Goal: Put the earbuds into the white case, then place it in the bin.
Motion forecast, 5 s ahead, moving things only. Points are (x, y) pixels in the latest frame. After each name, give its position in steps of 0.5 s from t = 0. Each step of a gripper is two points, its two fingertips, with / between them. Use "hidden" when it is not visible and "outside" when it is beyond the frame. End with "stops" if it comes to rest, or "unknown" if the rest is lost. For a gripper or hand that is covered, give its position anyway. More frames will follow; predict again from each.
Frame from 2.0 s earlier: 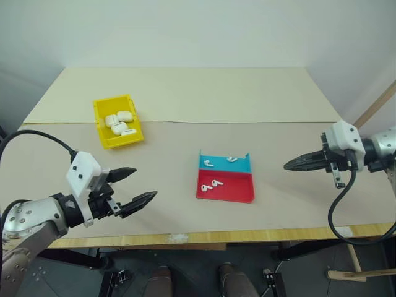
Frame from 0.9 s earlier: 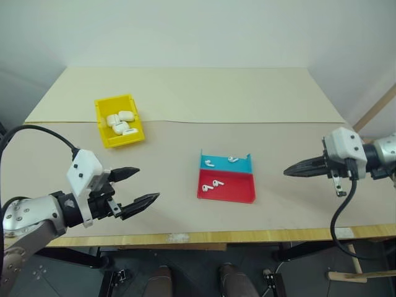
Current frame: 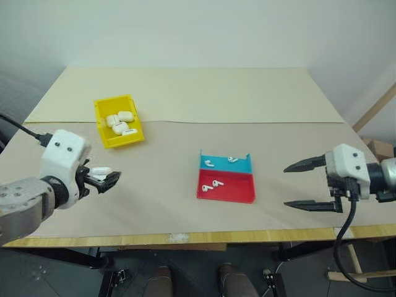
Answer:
white earbud charging case: (101, 175) (105, 175) (106, 175) (106, 175) (106, 175) (108, 174) (116, 167) (125, 161) (143, 149) (161, 145) (178, 144)
left gripper: (90, 160)/(121, 173) (84, 162)/(113, 170) (85, 169)/(112, 174) (93, 177)/(118, 181) (95, 177)/(118, 180) (98, 177)/(120, 180) (106, 170)/(127, 174) (114, 163)/(135, 168) (135, 150)/(156, 158) (155, 143)/(175, 157) (174, 140)/(194, 160)
right gripper: (283, 171)/(283, 203) (279, 182)/(279, 214) (278, 191)/(277, 223) (281, 195)/(279, 227) (284, 197)/(280, 228) (286, 195)/(281, 226) (287, 191)/(282, 222) (289, 186)/(284, 217) (289, 178)/(285, 209) (287, 171)/(285, 203) (286, 161)/(285, 193)

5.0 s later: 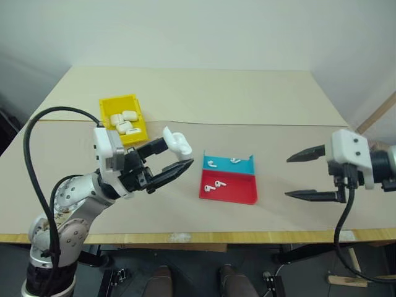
white earbud charging case: (178, 144) (167, 168) (153, 192) (148, 203) (148, 206) (149, 205) (150, 206) (150, 206) (150, 206) (150, 206) (153, 193)
left gripper: (174, 140)/(194, 160) (165, 162)/(180, 186) (153, 183)/(164, 210) (149, 192)/(159, 221) (149, 194)/(159, 223) (150, 192)/(160, 222) (151, 194)/(161, 222) (151, 194)/(162, 223) (151, 194)/(162, 222) (151, 194)/(162, 222) (154, 181)/(168, 210)
right gripper: (286, 161)/(285, 193) (263, 165)/(265, 198) (235, 171)/(233, 199) (220, 176)/(219, 196) (218, 176)/(217, 192) (216, 178)/(215, 189) (215, 179)/(215, 188) (215, 180)/(215, 187) (215, 180)/(215, 187) (215, 181)/(215, 186) (220, 166)/(219, 173)

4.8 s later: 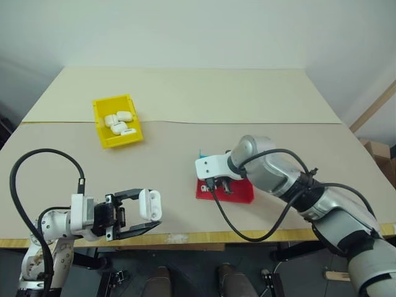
white earbud charging case: (150, 205) (158, 175) (177, 177) (186, 181) (189, 179) (193, 175) (196, 174) (197, 173) (194, 176) (190, 179) (187, 183)
white earbud: hidden (229, 149) (224, 135) (213, 142) (198, 158) (193, 162) (196, 160) (200, 160) (198, 162) (195, 167) (192, 173)
left gripper: (151, 193)/(162, 222) (158, 163)/(176, 194) (178, 167)/(193, 197) (187, 171)/(201, 202) (190, 169)/(203, 200) (193, 165)/(206, 197) (196, 163)/(210, 196) (196, 163)/(210, 196) (194, 166)/(207, 198) (190, 169)/(204, 202) (188, 172)/(200, 204)
right gripper: (215, 181)/(215, 186) (228, 145)/(225, 153) (222, 128)/(218, 140) (210, 134)/(208, 149) (194, 150)/(194, 165) (187, 154)/(187, 169) (191, 152)/(191, 167) (196, 151)/(196, 166) (194, 154)/(194, 170) (200, 152)/(200, 169) (212, 145)/(213, 164)

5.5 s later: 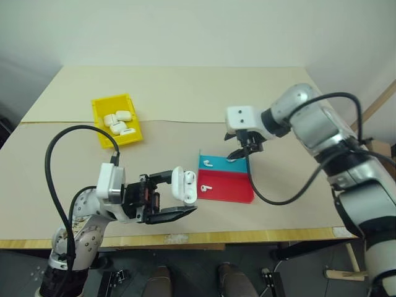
white earbud charging case: (184, 186) (185, 190) (185, 195) (185, 195) (185, 194) (185, 193) (185, 193) (185, 190) stops
white earbud: (189, 178) (190, 182) (190, 186) (190, 186) (190, 186) (189, 184) (189, 184) (190, 182) stops
white earbud: (231, 160) hidden hidden hidden (225, 160) (225, 160) (225, 160) (225, 160) (225, 160) (220, 127) (267, 101)
left gripper: (185, 175)/(197, 207) (185, 180)/(198, 213) (186, 184)/(198, 217) (186, 184)/(198, 217) (186, 183)/(199, 216) (186, 182)/(199, 214) (186, 182)/(199, 214) (186, 180)/(199, 212) (187, 179)/(201, 211) (186, 180)/(199, 214) (185, 178)/(198, 210)
right gripper: (224, 139)/(226, 158) (222, 143)/(225, 160) (223, 150)/(225, 164) (222, 152)/(225, 164) (221, 154)/(223, 164) (221, 154)/(223, 164) (221, 155)/(223, 163) (221, 156)/(223, 162) (221, 157)/(223, 162) (218, 124)/(217, 131) (267, 95)/(260, 108)

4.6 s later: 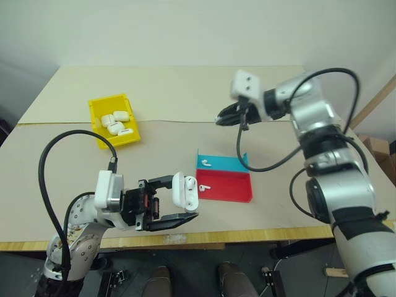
white earbud charging case: (186, 192) (183, 189) (179, 185) (183, 170) (188, 155) (192, 165) (194, 169) (189, 174) (190, 169) (193, 163) (194, 162)
white earbud: (191, 183) (188, 180) (184, 177) (189, 162) (194, 147) (197, 158) (199, 162) (194, 167) (194, 162) (198, 155) (199, 154)
white earbud: (218, 119) (264, 110) (249, 149) (221, 158) (217, 158) (215, 153) (206, 157) (199, 164) stops
left gripper: (186, 181)/(199, 214) (184, 178)/(197, 210) (179, 175)/(191, 206) (184, 160)/(196, 191) (189, 146)/(201, 178) (192, 156)/(205, 187) (194, 159)/(206, 190) (189, 164)/(200, 194) (190, 160)/(200, 190) (193, 153)/(204, 183) (194, 152)/(205, 182)
right gripper: (218, 116)/(216, 123) (265, 104)/(259, 117) (249, 141)/(244, 157) (220, 151)/(217, 165) (215, 152)/(212, 165) (213, 146)/(210, 160) (204, 150)/(203, 164) (197, 157)/(196, 171) stops

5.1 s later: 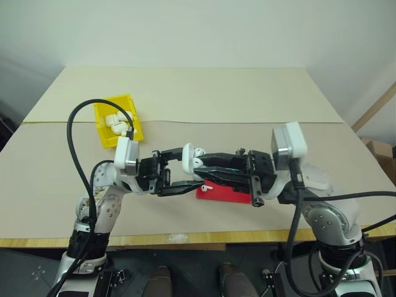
white earbud charging case: (194, 161) (195, 160) (193, 164) (193, 151) (204, 152) (207, 152) (204, 152) (176, 142) (129, 114) (113, 99) (116, 111)
white earbud: (199, 153) (199, 152) (199, 157) (197, 144) (208, 145) (210, 145) hidden hidden hidden hidden hidden
white earbud: (197, 164) (197, 163) (199, 171) (197, 157) (209, 158) (211, 157) hidden hidden hidden hidden hidden
left gripper: (194, 152)/(205, 182) (195, 151)/(205, 181) (193, 155)/(205, 185) (193, 142)/(204, 170) (204, 143)/(214, 170) (204, 142)/(214, 169) (201, 141)/(210, 168) (174, 134)/(185, 157) (123, 112)/(139, 123) (106, 97)/(127, 101) (116, 100)/(141, 107)
right gripper: (196, 157)/(194, 170) (197, 156)/(194, 169) (199, 157)/(197, 170) (220, 106)/(220, 109) (183, 126)/(183, 129) (189, 136)/(189, 139) (208, 124)/(208, 128) (232, 102)/(231, 106) (243, 108)/(242, 111) (248, 117)/(248, 120) (254, 136)/(254, 139)

